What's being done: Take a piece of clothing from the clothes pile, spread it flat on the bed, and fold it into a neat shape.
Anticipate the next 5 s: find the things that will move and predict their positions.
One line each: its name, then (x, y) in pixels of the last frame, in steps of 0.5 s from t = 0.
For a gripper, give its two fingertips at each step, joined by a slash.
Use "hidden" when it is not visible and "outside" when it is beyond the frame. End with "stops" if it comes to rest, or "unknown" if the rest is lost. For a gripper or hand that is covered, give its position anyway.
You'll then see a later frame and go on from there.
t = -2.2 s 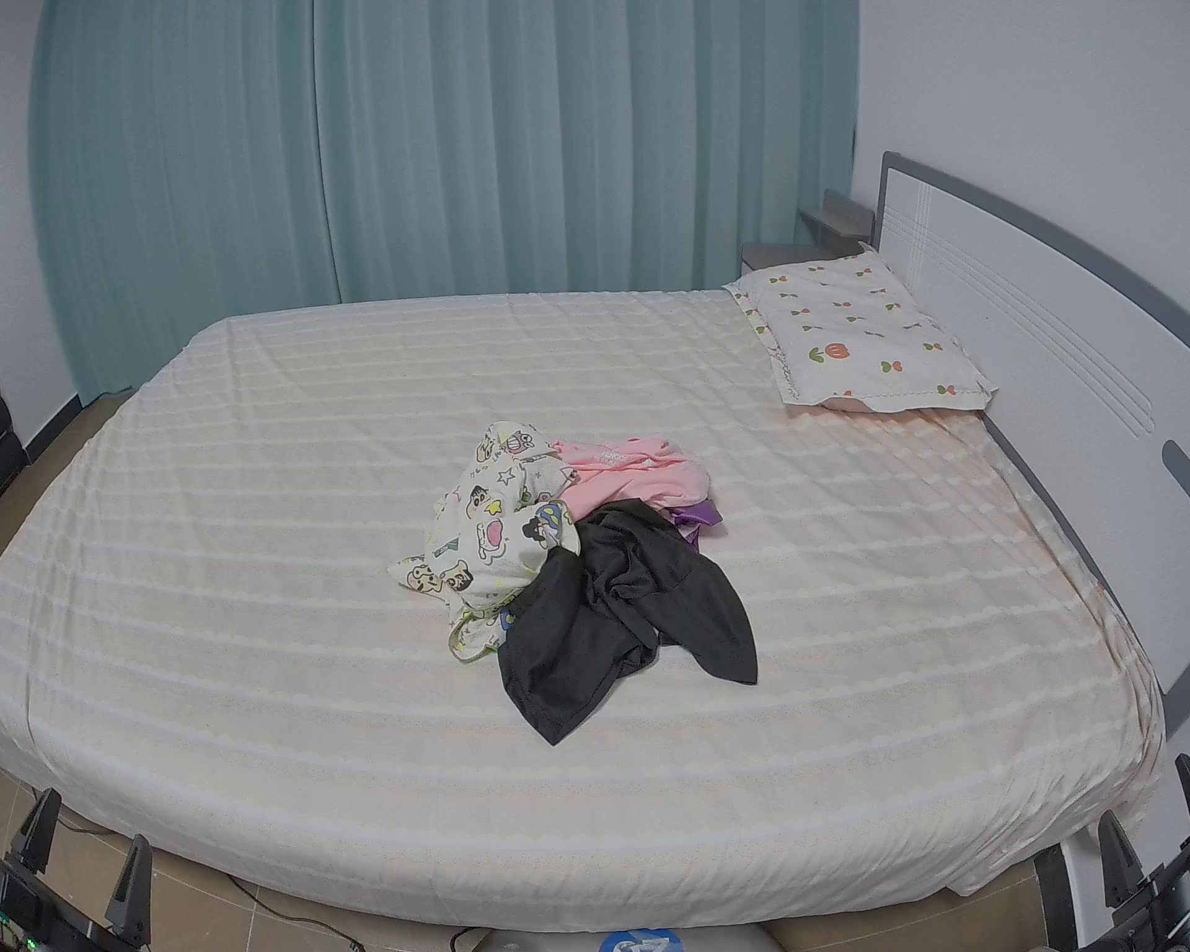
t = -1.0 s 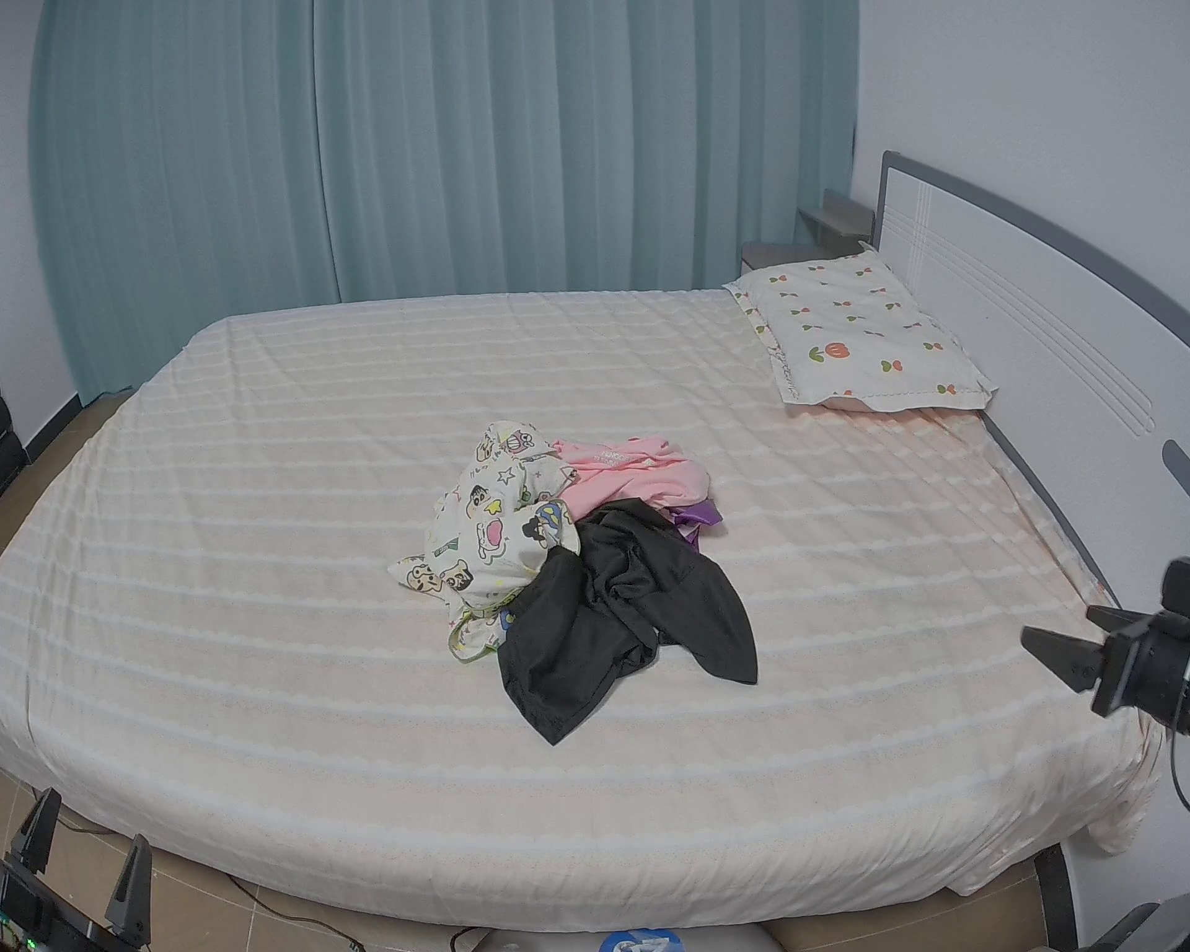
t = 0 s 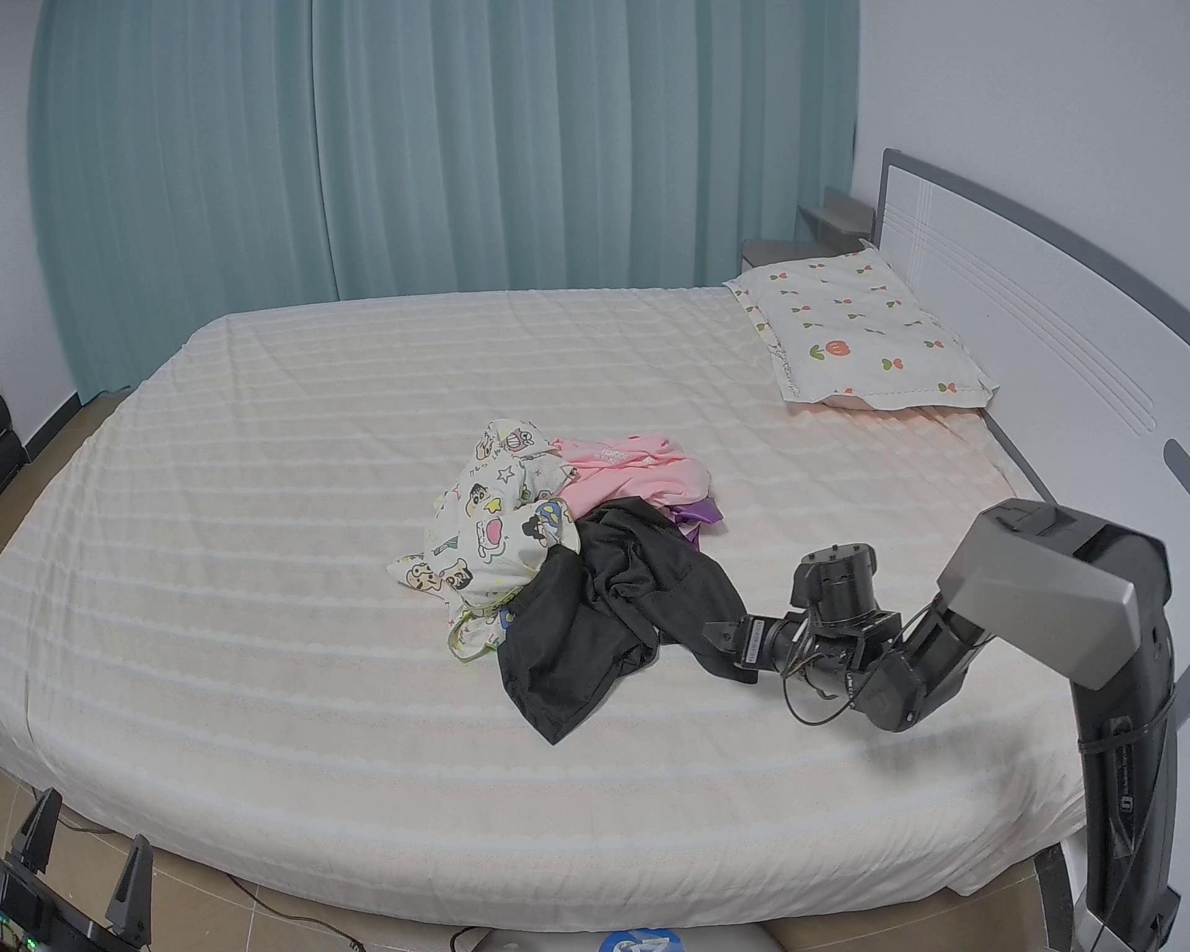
robot's left gripper: (58, 792)/(143, 839) (57, 792)/(142, 839) (57, 793)/(142, 838) (63, 794)/(148, 843) (18, 734)/(81, 777) (158, 719)/(234, 745) (317, 712)/(403, 700) (476, 693)/(558, 668) (522, 699)/(599, 673) (552, 694)/(569, 688) (535, 638)/(540, 635)
robot's right gripper: (705, 624)/(776, 634) (676, 631)/(746, 639) (716, 632)/(721, 633) (737, 650)/(741, 652) (746, 635)/(751, 638) (745, 648)/(749, 651) (746, 653)/(750, 656) (750, 650)/(754, 653) (751, 655)/(755, 658) (749, 655)/(753, 658) (748, 625)/(752, 629)

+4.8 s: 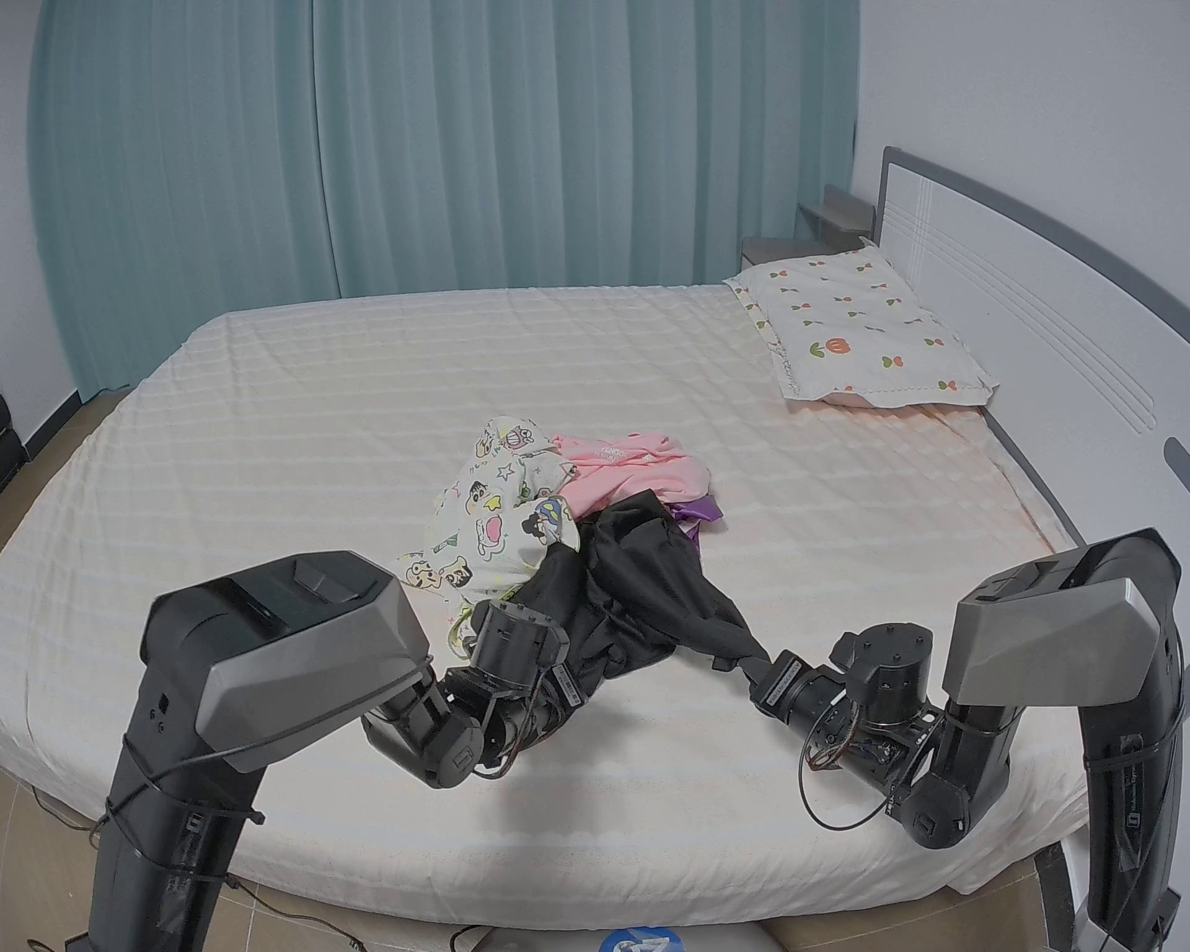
black T-shirt: (619, 606) (636, 599) (621, 632) (613, 667) (606, 696) (601, 687) (595, 674) (597, 666) (608, 660) stops
robot's left gripper: (549, 682)/(553, 680) (504, 538)/(509, 534) (442, 475)/(446, 469) (470, 579)/(474, 574) (477, 605)/(481, 600) (478, 620)/(482, 615) (464, 603)/(467, 598) (446, 575)/(449, 570) (432, 553)/(435, 548) (417, 534)/(419, 528) (416, 534)/(418, 528)
robot's right gripper: (746, 653)/(750, 656) (789, 505)/(793, 509) (810, 467)/(813, 470) (747, 595)/(750, 598) (757, 600)/(761, 604) (759, 598)/(762, 602) (760, 596)/(763, 599) (755, 582)/(759, 585) (725, 560)/(729, 563) (707, 525)/(711, 527) (703, 527)/(707, 530)

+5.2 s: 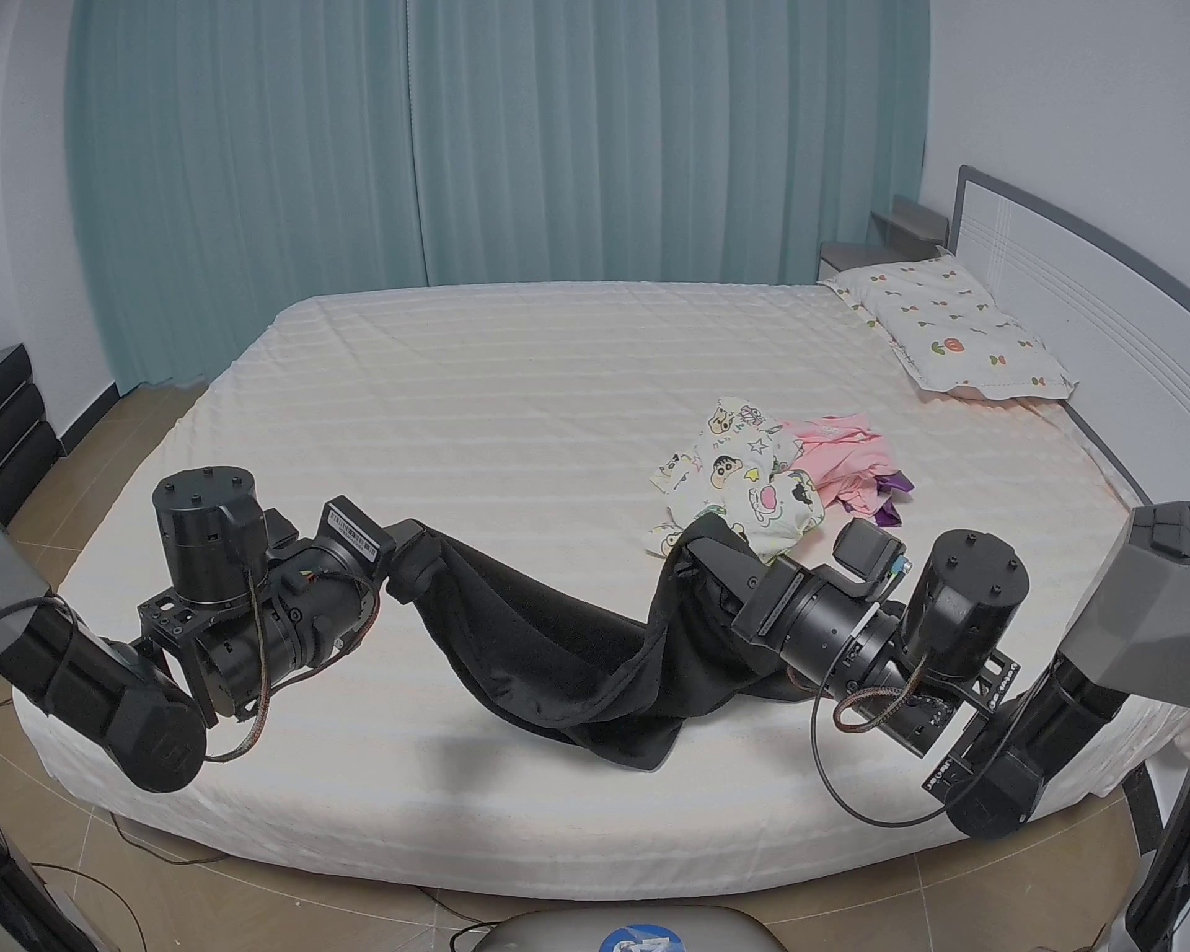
black T-shirt: (608, 656) (611, 659) (613, 663) (613, 668) (615, 670) (616, 672) (625, 666) (643, 632) (657, 530) (648, 583) (635, 645)
robot's left gripper: (416, 536)/(419, 530) (420, 541)/(422, 536) (419, 542)/(421, 536) (422, 546)/(424, 540) (420, 546)/(422, 540) (415, 559)/(417, 553) (387, 564)/(389, 558) (331, 469)/(332, 461) (366, 419)/(368, 411) (414, 437)/(416, 431) (433, 478)/(435, 473)
robot's right gripper: (701, 536)/(705, 538) (707, 538)/(711, 540) (715, 535)/(720, 538) (715, 541)/(720, 543) (720, 539)/(724, 542) (729, 585)/(734, 587) (796, 571)/(800, 572) (985, 288)/(983, 295) (968, 181)/(969, 188) (859, 293)/(862, 298) (817, 397)/(820, 401)

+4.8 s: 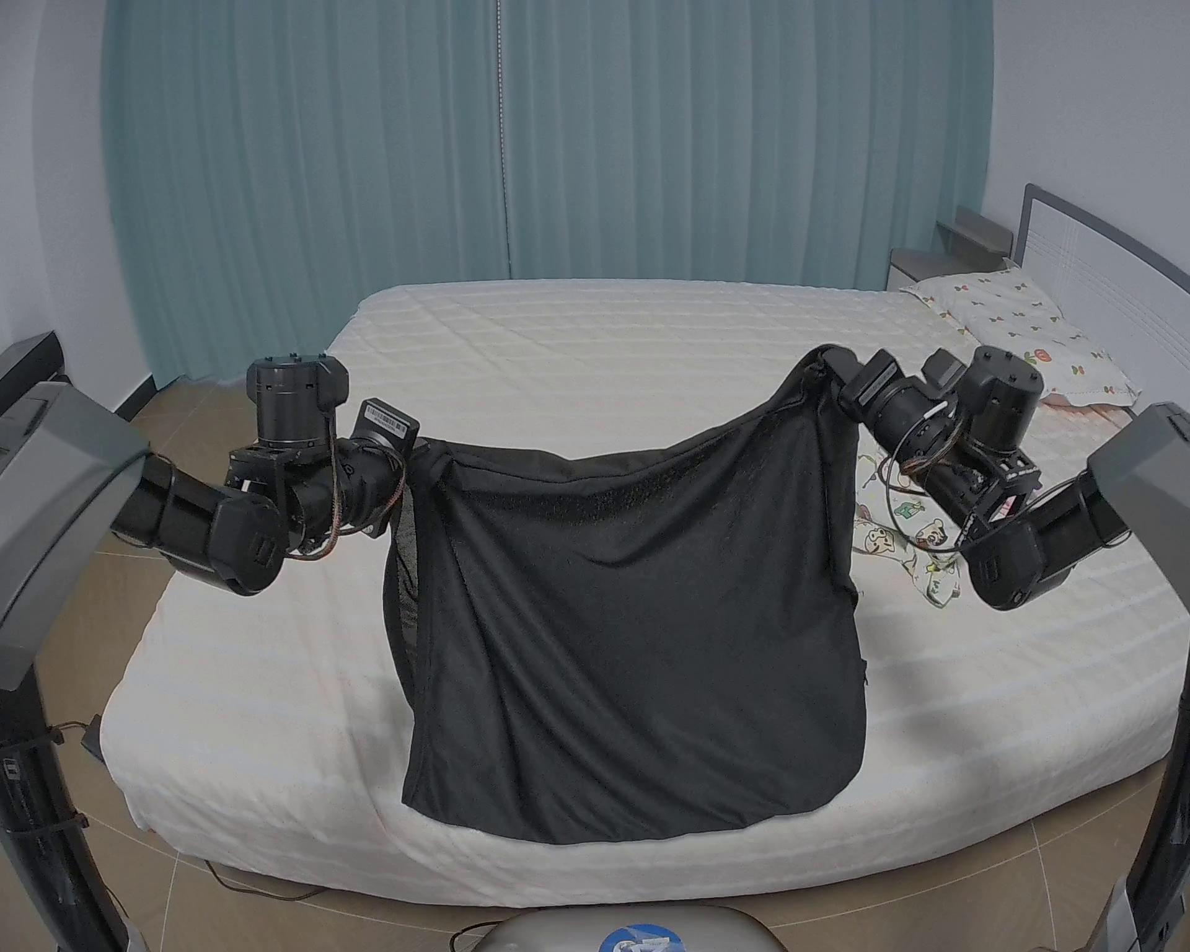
black T-shirt: (638, 627) (632, 673) (621, 695) stops
robot's left gripper: (425, 459)/(427, 453) (432, 507)/(452, 456) (382, 513)/(414, 444) (363, 500)/(396, 435) (364, 588)/(400, 521) (377, 635)/(405, 558) (377, 641)/(405, 565) (377, 655)/(407, 581) (387, 723)/(441, 669) (387, 773)/(454, 731) (409, 783)/(455, 762)
robot's right gripper: (828, 364)/(831, 368) (786, 413)/(823, 449) (796, 490)/(844, 529) (828, 562)/(875, 597) (826, 588)/(871, 622) (834, 619)/(837, 622) (887, 573)/(889, 576) (890, 553)/(928, 594) (880, 602)/(920, 641) (878, 635)/(920, 673) (870, 638)/(913, 675)

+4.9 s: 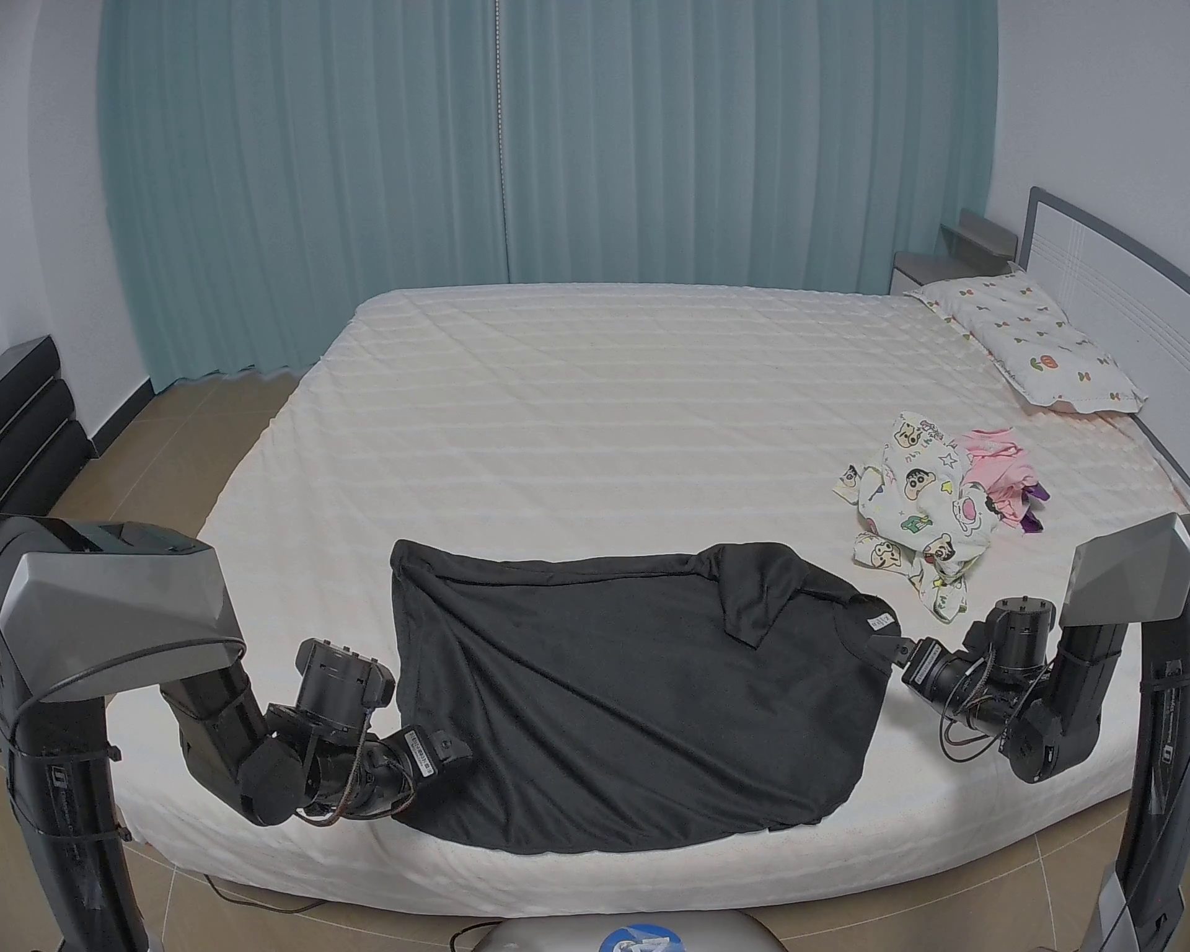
black T-shirt: (627, 692) (626, 681) (625, 671) (618, 664) (611, 657) (606, 653) (600, 649) (597, 647) (597, 647) (600, 650) (618, 667)
robot's left gripper: (398, 787)/(465, 754) (397, 755)/(401, 753) (340, 704)/(343, 701) (332, 693)/(335, 690) (328, 672)/(330, 668) (316, 658)/(318, 654) (303, 647)/(305, 644) (303, 651)/(305, 648) (305, 655)/(307, 652) (305, 658)/(307, 654) (309, 684)/(312, 681)
robot's right gripper: (873, 638)/(916, 676) (866, 650)/(909, 686) (853, 648)/(897, 682) (819, 634)/(865, 669) (816, 580)/(857, 620) (798, 552)/(840, 592) (801, 524)/(839, 566) (823, 586)/(864, 626) (754, 678)/(807, 701) (756, 712)/(771, 717) (829, 731)/(833, 733)

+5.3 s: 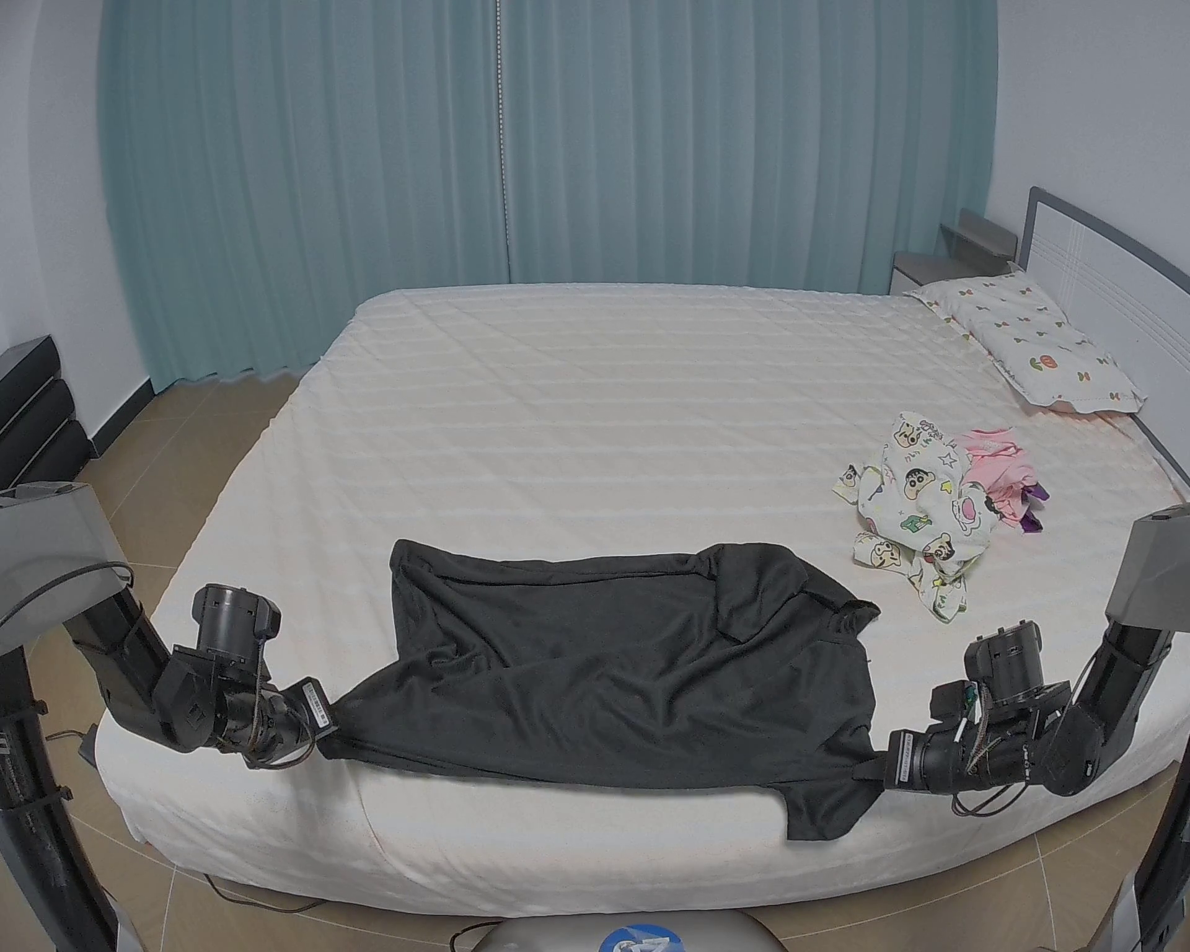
robot's left gripper: (321, 736)/(325, 735) (320, 785)/(324, 784) (324, 787)/(328, 786) (319, 773)/(323, 772) (311, 761)/(315, 760) stops
robot's right gripper: (862, 773)/(866, 773) (854, 796)/(903, 795) (851, 719)/(907, 738) (858, 672)/(861, 673) (829, 631)/(848, 640) (843, 638)/(890, 668) (844, 708)/(848, 709) (849, 656)/(851, 657) (837, 658)/(887, 682) (818, 746)/(875, 760) (841, 779)/(846, 780)

